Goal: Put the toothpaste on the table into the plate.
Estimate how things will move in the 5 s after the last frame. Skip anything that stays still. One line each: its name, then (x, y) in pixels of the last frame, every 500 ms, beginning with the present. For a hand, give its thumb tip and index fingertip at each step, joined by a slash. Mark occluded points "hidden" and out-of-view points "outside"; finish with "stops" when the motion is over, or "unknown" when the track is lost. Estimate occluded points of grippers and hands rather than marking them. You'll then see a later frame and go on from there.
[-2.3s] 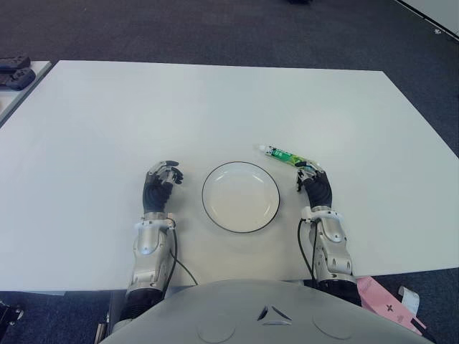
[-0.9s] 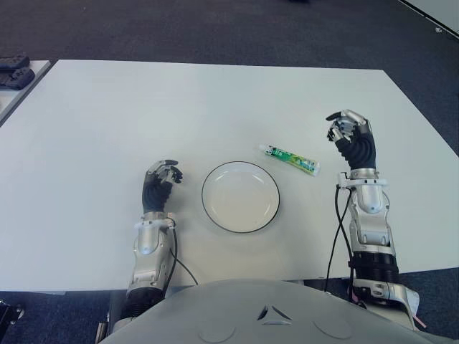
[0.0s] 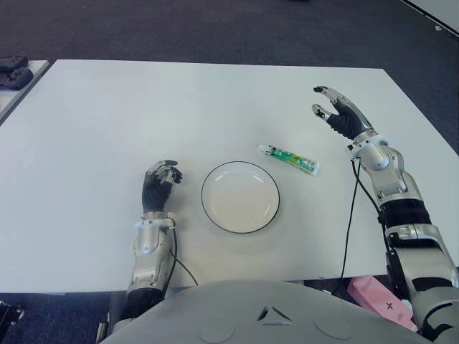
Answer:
green toothpaste tube: (290, 159) (290, 159) (290, 159) (290, 159) (290, 159) (289, 159) (287, 158) (286, 157) (288, 155) (293, 153) (298, 151)
right robot hand: (313, 106)/(313, 89) (298, 121)/(297, 106) (291, 139)/(288, 126) (288, 153)/(283, 139) (286, 164)/(281, 148) (283, 165)/(279, 148) (279, 162)/(277, 146) (276, 159)/(276, 143) (276, 156)/(276, 142) (282, 152)/(280, 142) (288, 148)/(284, 141)

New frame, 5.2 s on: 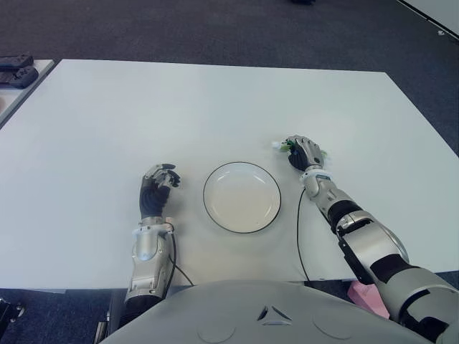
green toothpaste tube: (301, 150) (302, 149) (303, 147) (303, 146) (300, 136) (289, 129) (270, 142) (251, 159) (247, 172) (242, 186) (237, 197)
right robot hand: (290, 146)/(285, 141) (292, 145)/(287, 138) (293, 143)/(289, 136) (293, 141)/(288, 135) (287, 135)/(283, 124) (279, 130)/(273, 116) (263, 145)/(251, 135) (247, 165)/(229, 158) (241, 180)/(226, 172) (235, 194)/(222, 187) (234, 205)/(216, 181)

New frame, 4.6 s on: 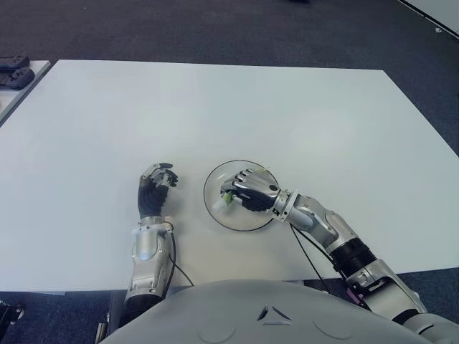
green toothpaste tube: (241, 188) (236, 199) stops
right robot hand: (234, 197)/(221, 190) (234, 206)/(214, 179) (237, 203)/(217, 171) (247, 200)/(227, 161) (267, 158)/(259, 137) (294, 144)/(286, 141) (314, 156)/(310, 152) (313, 163)/(309, 159) (312, 167)/(307, 163) (307, 170)/(302, 165) (303, 172)/(298, 166)

